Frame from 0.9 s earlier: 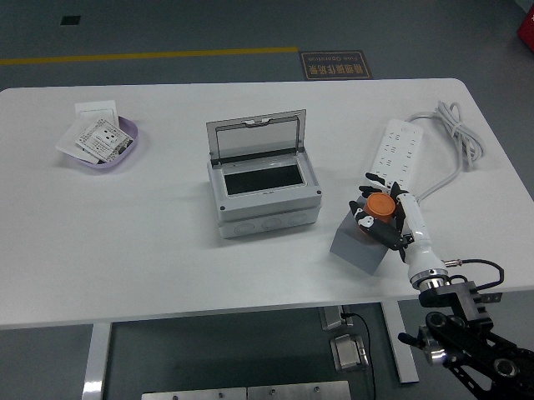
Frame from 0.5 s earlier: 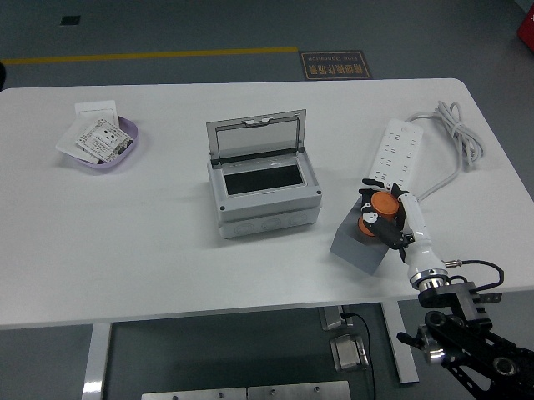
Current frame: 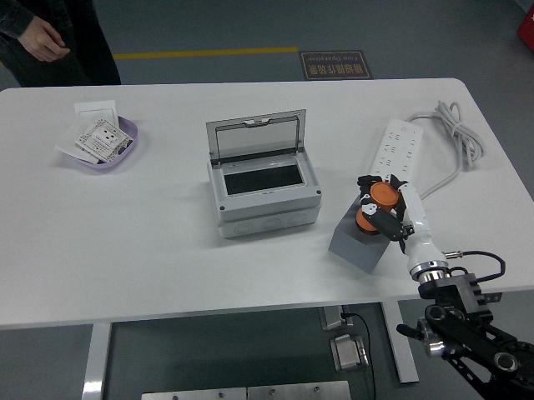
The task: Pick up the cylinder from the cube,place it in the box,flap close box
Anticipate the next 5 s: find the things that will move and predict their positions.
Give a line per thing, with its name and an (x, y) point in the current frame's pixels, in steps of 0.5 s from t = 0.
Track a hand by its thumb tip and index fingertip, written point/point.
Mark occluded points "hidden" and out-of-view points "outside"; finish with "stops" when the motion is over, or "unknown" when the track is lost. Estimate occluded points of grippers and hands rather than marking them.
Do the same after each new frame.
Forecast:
orange cylinder: (377, 208) (344, 182) (302, 173) (278, 168) (270, 165) (266, 168) (264, 174) (262, 182) (249, 181) stops
white and black robot hand: (364, 198)/(360, 182) (327, 179)/(322, 163) (278, 173)/(272, 159) (254, 171)/(248, 157) (247, 170)/(240, 156) (241, 172)/(235, 158) (230, 178)/(229, 155) (221, 192)/(228, 153) (219, 145)/(232, 109) (226, 99)/(247, 69) (242, 120)/(263, 94)
human hand on the left: (64, 45)/(68, 52) (171, 55)/(175, 66) (229, 99)/(231, 119) (238, 114)/(239, 136) stops
human hand on the right: outside (248, 54)/(255, 62) (250, 104)/(263, 123) (254, 113)/(265, 140) (255, 110)/(264, 141) (255, 110)/(266, 142) (256, 111)/(266, 143) stops

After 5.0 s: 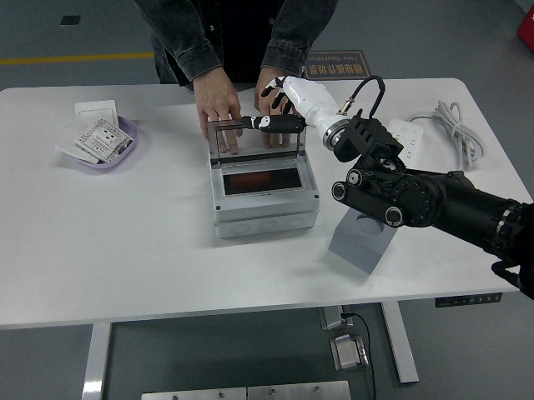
gray box with clear hinged lid: (262, 176) (262, 180) (264, 190) stops
white and black robot hand: (242, 120)/(263, 94) (240, 142)/(259, 112) (248, 167)/(264, 137) (262, 167)/(281, 146) (323, 133)/(337, 130) (459, 98)/(437, 115) (494, 82)/(472, 93) (500, 81)/(481, 90) (506, 76)/(492, 83) (495, 79)/(514, 64) (479, 100)/(503, 78)
human hand on the left: (239, 115)/(239, 135) (240, 115)/(240, 135) (241, 113)/(240, 135) (214, 95)/(216, 117) (115, 39)/(118, 50) outside outside outside outside outside outside
human hand on the right: (256, 108)/(267, 147) (256, 109)/(267, 147) (256, 110)/(266, 146) (250, 108)/(262, 140) (231, 102)/(244, 116) outside outside outside outside outside outside

